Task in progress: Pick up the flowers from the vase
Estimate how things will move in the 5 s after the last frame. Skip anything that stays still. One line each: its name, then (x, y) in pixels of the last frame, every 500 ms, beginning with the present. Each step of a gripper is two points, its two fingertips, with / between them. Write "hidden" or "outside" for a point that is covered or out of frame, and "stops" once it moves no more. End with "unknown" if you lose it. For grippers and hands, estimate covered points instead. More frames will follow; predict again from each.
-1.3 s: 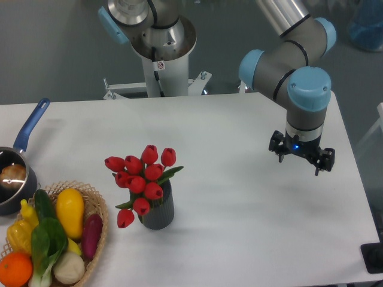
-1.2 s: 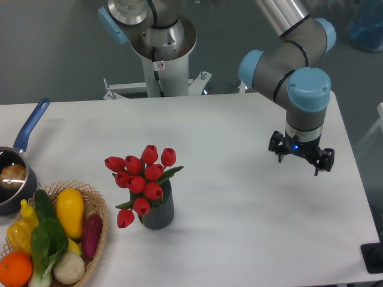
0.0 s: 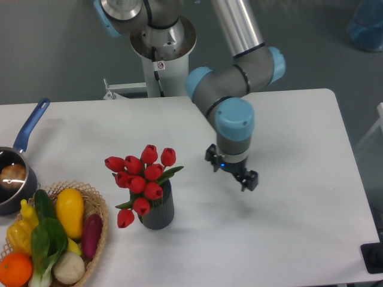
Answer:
red tulip bouquet: (144, 182) (142, 183) (139, 182) (139, 181) (141, 181) (137, 183) (139, 180) (124, 176) (128, 175) (133, 166) (145, 147)
gripper: (241, 187)/(216, 169) (215, 197)/(186, 179) (195, 202)/(165, 179) (188, 202)/(159, 177) (207, 200)/(179, 176) (177, 200)/(153, 174) (163, 199)/(139, 171) (143, 195)/(122, 167) (132, 182)/(132, 182) (142, 171)/(142, 171) (151, 151)/(151, 151)

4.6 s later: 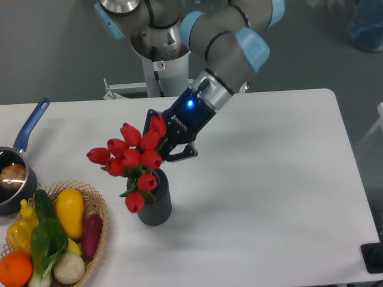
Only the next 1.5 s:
red tulip bouquet: (134, 160) (149, 143) (186, 127) (248, 144)
gripper: (143, 166)/(143, 166) (151, 148)/(151, 148) (177, 133)/(177, 133) (244, 142)/(244, 142)

